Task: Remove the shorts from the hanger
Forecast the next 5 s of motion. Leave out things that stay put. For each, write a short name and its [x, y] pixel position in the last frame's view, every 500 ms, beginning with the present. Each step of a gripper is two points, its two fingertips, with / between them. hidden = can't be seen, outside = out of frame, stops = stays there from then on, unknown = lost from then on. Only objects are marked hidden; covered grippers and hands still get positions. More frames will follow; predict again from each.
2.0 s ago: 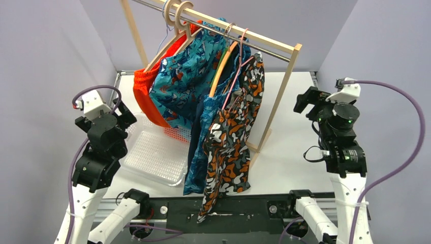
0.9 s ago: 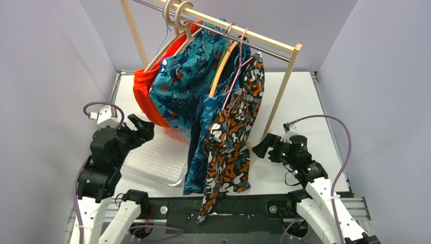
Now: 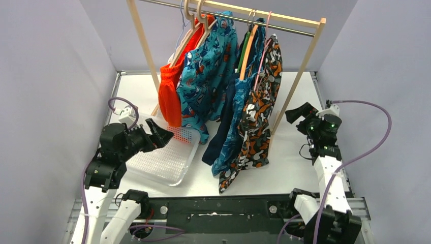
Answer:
orange camouflage shorts: [257, 118] [255, 119] [254, 119] [254, 119] [254, 119] [254, 119] [258, 113] [265, 108] [266, 103] [269, 94] [272, 88]
pink wire hanger: [265, 53] [263, 52] [262, 52] [262, 52] [262, 52] [262, 52] [264, 46] [268, 39] [269, 35] [272, 28] [274, 21]
wooden clothes rack: [222, 75] [222, 75] [222, 75] [222, 75] [222, 75] [222, 75] [222, 70] [223, 65] [223, 61] [223, 54] [223, 48]
robot's left gripper: [158, 136]/[173, 133] [159, 136]/[173, 133] [158, 137]/[172, 134] [159, 139]/[173, 135] [161, 140]/[174, 136] [162, 141]/[175, 136] [162, 141]/[175, 136] [162, 141]/[175, 137] [162, 140]/[175, 136] [163, 141]/[176, 136] [170, 145]/[181, 141]
robot's right gripper: [287, 112]/[300, 121] [254, 142]/[265, 148] [232, 165]/[246, 170] [259, 149]/[268, 159] [266, 141]/[275, 151] [253, 155]/[261, 163] [265, 139]/[272, 150] [277, 128]/[283, 140] [266, 136]/[271, 148] [270, 122]/[272, 135] [277, 100]/[281, 112]

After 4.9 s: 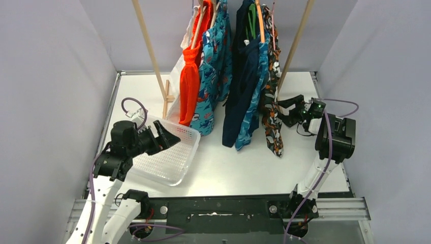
white plastic basket: [155, 149] [155, 149] [154, 149] [137, 144] [134, 144] [134, 144] [134, 144] [134, 144] [134, 144] [131, 143] [129, 142]
robot's left gripper: [167, 143]/[179, 139] [176, 154]/[188, 151] [187, 160]/[199, 159] [167, 151]/[178, 149] [163, 150]/[178, 147] [175, 144]/[187, 141] [186, 156]/[199, 153] [175, 154]/[189, 151] [180, 156]/[193, 153] [176, 151]/[189, 148] [180, 143]/[193, 140]
robot's right gripper: [278, 103]/[280, 115] [286, 101]/[296, 114] [298, 109]/[311, 123] [296, 117]/[310, 130] [296, 116]/[311, 129] [289, 127]/[304, 139] [286, 129]/[301, 140] [288, 129]/[304, 141] [287, 126]/[303, 138] [294, 115]/[310, 126] [294, 113]/[311, 123]

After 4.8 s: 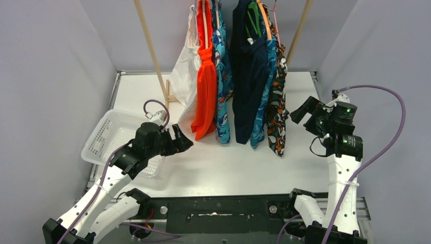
orange camouflage shorts: [277, 88] [277, 88] [277, 88] [277, 88] [280, 89] [281, 89] [281, 86] [281, 82] [282, 89] [281, 111] [281, 132]
pink wire hanger: [275, 17] [275, 17] [275, 17] [276, 17] [277, 18] [278, 17] [279, 14] [284, 15] [289, 31] [291, 70] [294, 103]
robot's left gripper: [178, 145]/[192, 143] [181, 140]/[195, 137] [184, 132]/[197, 129] [181, 129]/[195, 126] [181, 131]/[194, 128] [180, 132]/[194, 128] [180, 134]/[194, 130] [181, 134]/[195, 130] [178, 132]/[191, 128] [176, 138]/[189, 133] [180, 141]/[193, 135]
robot's right gripper: [292, 114]/[310, 124] [293, 115]/[311, 126] [285, 83]/[303, 87] [281, 67]/[297, 70] [285, 68]/[294, 70] [288, 50]/[302, 51] [284, 49]/[286, 49] [289, 45]/[290, 45] [297, 53]/[298, 53] [296, 107]/[297, 107] [292, 138]/[293, 138]

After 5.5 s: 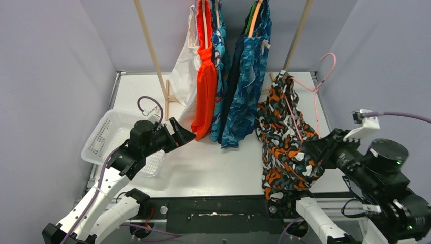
orange camouflage shorts: [286, 142] [280, 121] [254, 146] [236, 154] [226, 160] [225, 162] [224, 162] [224, 162] [225, 160] [225, 156] [226, 153]
pink wire hanger: [306, 102] [299, 91] [243, 110] [211, 115] [192, 121] stops
robot's left gripper: [183, 140]/[195, 135] [183, 140]/[195, 135] [177, 138]/[190, 133] [161, 123]/[174, 121] [166, 118]/[179, 118] [175, 110]/[183, 110] [186, 108]/[191, 109] [190, 107]/[193, 108] [189, 106]/[193, 106] [186, 104]/[186, 104] [186, 100]/[186, 100]
robot's right gripper: [306, 141]/[307, 141] [303, 139]/[304, 138] [262, 140]/[262, 139] [231, 150]/[231, 149] [219, 131]/[220, 131] [218, 143]/[219, 142] [219, 144]/[219, 143] [219, 144]/[219, 143] [218, 144]/[219, 144] [221, 134]/[231, 125] [237, 122]/[252, 115]

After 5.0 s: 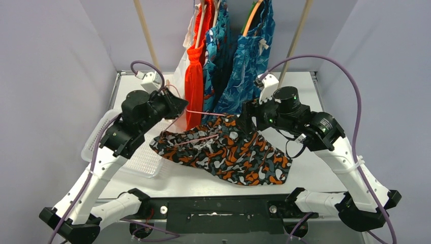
pink wire hanger: [191, 122] [191, 128] [193, 129] [205, 126] [212, 131] [212, 133] [213, 132] [223, 134] [253, 133] [289, 109] [299, 89]
robot's left gripper: [187, 101]/[187, 101] [190, 106]/[190, 106] [191, 108]/[192, 108] [188, 105]/[189, 105] [195, 110]/[195, 110] [197, 113]/[198, 113] [199, 113]/[199, 113] [198, 118]/[207, 120] [196, 126]/[206, 128] [196, 126]/[208, 128] [182, 127]/[198, 127]
robot's right gripper: [237, 121]/[252, 114] [227, 123]/[236, 118] [236, 119]/[237, 119] [263, 119]/[263, 119] [253, 121]/[260, 120] [249, 124]/[261, 119] [243, 138]/[244, 137] [252, 148]/[252, 148] [274, 154]/[275, 153] [308, 133]/[309, 133] [301, 108]/[301, 108]

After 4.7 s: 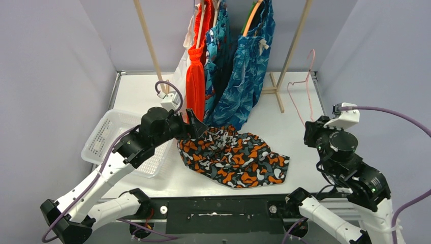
orange camouflage shorts: [231, 157] [231, 157] [231, 157] [231, 157] [231, 157] [231, 157] [231, 157] [231, 157] [232, 157] [231, 160] [228, 169]
pink wire hanger: [302, 96] [296, 82] [290, 68] [296, 44] [297, 23] [292, 20] [288, 25] [286, 28] stops
robot's left gripper: [191, 125]/[206, 126] [178, 128]/[195, 126] [177, 128]/[193, 126] [177, 128]/[194, 126] [178, 129]/[194, 126] [179, 130]/[195, 128] [179, 133]/[195, 131] [179, 134]/[195, 131] [189, 142]/[204, 140] [204, 158]/[218, 155] [208, 163]/[221, 156]
robot's right gripper: [307, 121]/[308, 121] [288, 100]/[289, 100] [298, 87]/[298, 87] [306, 67]/[307, 67] [310, 44]/[311, 44] [304, 39]/[304, 39] [298, 54]/[308, 54] [294, 91]/[314, 95] [260, 139]/[275, 147] [246, 147]/[250, 149] [238, 163]/[238, 163]

